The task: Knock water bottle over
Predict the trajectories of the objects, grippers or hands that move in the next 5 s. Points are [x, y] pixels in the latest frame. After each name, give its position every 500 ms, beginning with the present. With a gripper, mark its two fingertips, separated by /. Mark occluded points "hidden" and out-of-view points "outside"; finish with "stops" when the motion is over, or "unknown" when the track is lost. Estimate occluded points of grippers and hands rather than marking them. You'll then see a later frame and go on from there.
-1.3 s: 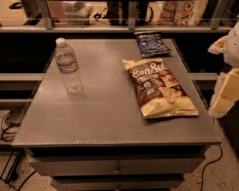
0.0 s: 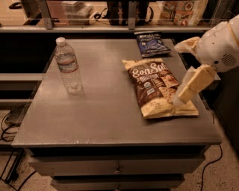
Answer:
clear plastic water bottle: [69, 67] [69, 67] [69, 67] [69, 67] [69, 67] [69, 67] [69, 67] [67, 67] [68, 65] [71, 62] [77, 58]
robot gripper: [176, 103]/[176, 48] [154, 94]/[157, 39] [142, 91]/[148, 37] [130, 90]/[137, 39] [106, 89]/[114, 42] [85, 89]/[93, 44] [66, 88]/[74, 46] [55, 84]/[65, 46] [55, 77]/[64, 46] [59, 69]/[68, 45] [66, 63]/[74, 42]

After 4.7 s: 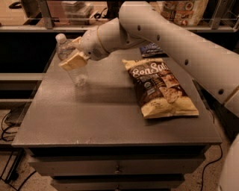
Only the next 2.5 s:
clear plastic water bottle: [72, 61] [79, 59] [83, 61] [84, 70] [86, 78] [87, 85]
robot gripper: [61, 66]/[69, 44] [69, 64]/[74, 44] [75, 69]/[77, 48] [79, 80]/[77, 59] [79, 90]/[75, 62] [79, 99]/[72, 63]

